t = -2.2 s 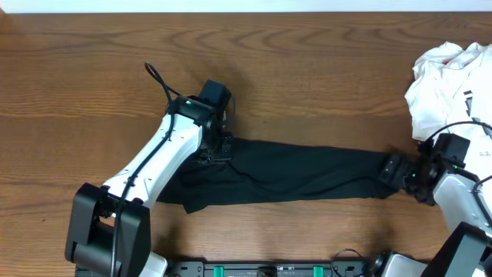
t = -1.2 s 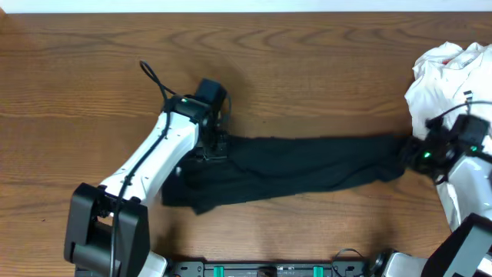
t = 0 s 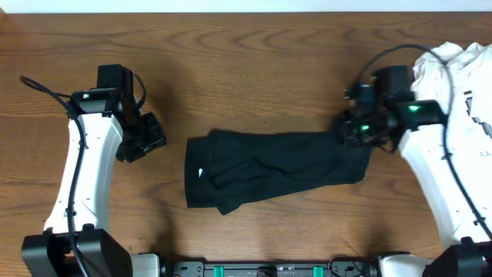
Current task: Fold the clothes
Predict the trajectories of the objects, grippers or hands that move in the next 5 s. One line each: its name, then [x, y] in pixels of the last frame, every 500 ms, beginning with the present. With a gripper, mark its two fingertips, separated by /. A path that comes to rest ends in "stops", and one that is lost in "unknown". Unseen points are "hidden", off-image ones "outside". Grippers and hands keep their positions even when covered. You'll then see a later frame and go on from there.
black garment: [271, 165] [262, 165] stops
robot's right gripper: [337, 136]/[337, 136] [296, 150]/[296, 150] [270, 157]/[283, 156] [291, 148]/[302, 147] [302, 171]/[307, 170] [284, 179]/[287, 178] [267, 152]/[282, 148] [257, 154]/[279, 145] [270, 149]/[277, 146] [262, 137]/[273, 134] [286, 129]/[310, 124]

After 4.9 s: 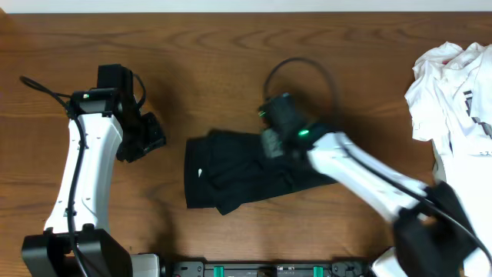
robot's left gripper: [145, 149]/[160, 142] [145, 148]/[160, 141] [136, 152]/[170, 137] [135, 153]/[170, 137] [164, 158]/[200, 149] [171, 165]/[205, 157] [180, 175]/[211, 167] [181, 177]/[213, 169] [186, 174]/[217, 166] [202, 178]/[204, 177] [202, 168]/[202, 168]
robot's right gripper: [271, 139]/[295, 132] [324, 130]/[349, 129] [322, 155]/[344, 154] [319, 160]/[343, 159] [318, 160]/[344, 159] [318, 160]/[344, 159] [318, 161]/[344, 159] [332, 150]/[350, 149] [303, 144]/[304, 143] [280, 165]/[281, 165] [278, 164]/[278, 164]

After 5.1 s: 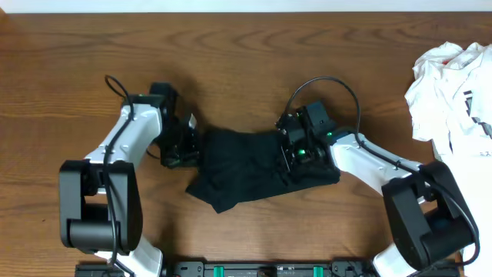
black garment: [258, 164] [257, 164] [258, 165] [258, 165] [258, 165] [258, 164] [256, 160] [254, 159] stops
robot's left gripper: [201, 162]/[202, 162] [192, 156]/[199, 154] [181, 170]/[211, 163] [181, 177]/[212, 170] [191, 180]/[213, 173] [207, 182]/[208, 181] [203, 162]/[203, 162] [201, 160]/[202, 160] stops
robot's right gripper: [276, 161]/[277, 161] [268, 158]/[269, 158] [263, 163]/[265, 162] [265, 163]/[265, 162] [262, 164]/[262, 164] [262, 164]/[262, 164] [260, 143]/[260, 143] [257, 156]/[257, 156] [245, 151]/[258, 147] [268, 129]/[268, 129] [248, 149]/[248, 149]

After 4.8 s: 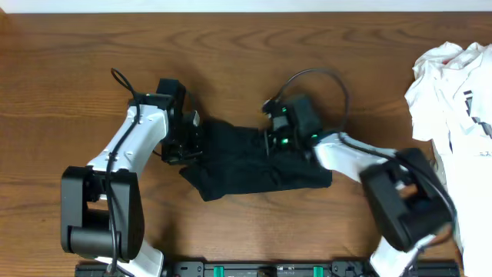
black garment: [254, 159] [245, 154] [243, 154] [242, 154] [236, 152] [228, 148] [237, 149] [246, 151] [255, 152] [259, 153] [262, 153]
robot's left gripper: [200, 159]/[201, 159] [197, 145]/[198, 145] [194, 142]/[194, 142] [193, 142]/[194, 142] [189, 138]/[190, 138] [181, 128]/[182, 128] [196, 129]/[197, 129] [221, 132]/[222, 132] [246, 138]/[247, 138] [254, 143]/[254, 143] [265, 152]/[266, 152]
robot's right gripper: [253, 144]/[253, 144] [252, 143]/[252, 143] [249, 167]/[249, 167] [239, 178]/[239, 178] [272, 156]/[272, 156] [272, 159]/[272, 159] [271, 159]/[271, 159] [271, 159]/[271, 159] [270, 158]/[270, 158] [289, 140]/[289, 140] [302, 141]/[302, 141]

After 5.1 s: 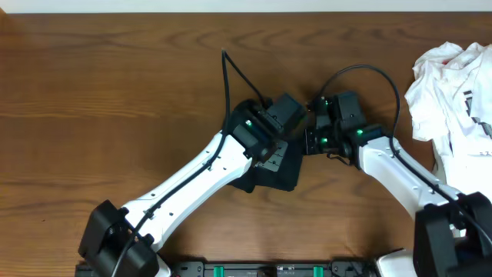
robot's left gripper: [266, 152]/[267, 153] [268, 154]/[268, 154] [279, 163]/[280, 163] [284, 163]/[285, 163] [291, 163]/[292, 164] [291, 164]/[292, 164] [299, 160]/[302, 162] [292, 149]/[301, 154] [247, 123]/[256, 126] [254, 129]/[262, 131] [254, 128]/[263, 130]
robot's right gripper: [302, 141]/[302, 141] [300, 141]/[300, 141] [300, 141]/[300, 141] [300, 140]/[300, 140] [302, 139]/[302, 139] [302, 138]/[303, 138] [310, 135]/[312, 135] [311, 117]/[314, 116] [297, 125]/[297, 125] [286, 148]/[286, 148] [292, 160]/[292, 160]

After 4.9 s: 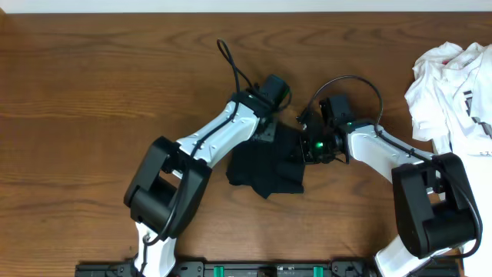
black garment: [268, 156] [267, 156] [267, 156] [267, 156] [266, 156] [265, 156] [264, 156] [262, 158] [262, 178] stops
robot's left gripper: [255, 129]/[264, 131] [232, 117]/[245, 118] [249, 152]/[249, 152] [261, 172]/[262, 172] [254, 188]/[254, 188] [259, 169]/[262, 170] [235, 135]/[265, 145] [230, 144]/[255, 153] [228, 183]/[253, 179] [226, 154]/[245, 153] [261, 180]/[261, 181]
robot's right gripper: [292, 160]/[292, 160] [292, 160]/[292, 160] [289, 154]/[289, 154] [289, 144]/[289, 144] [290, 150]/[290, 150] [292, 147]/[292, 147] [298, 154]/[304, 153] [308, 164]/[315, 163] [309, 167]/[317, 166] [315, 168]/[324, 167] [318, 162]/[353, 161]

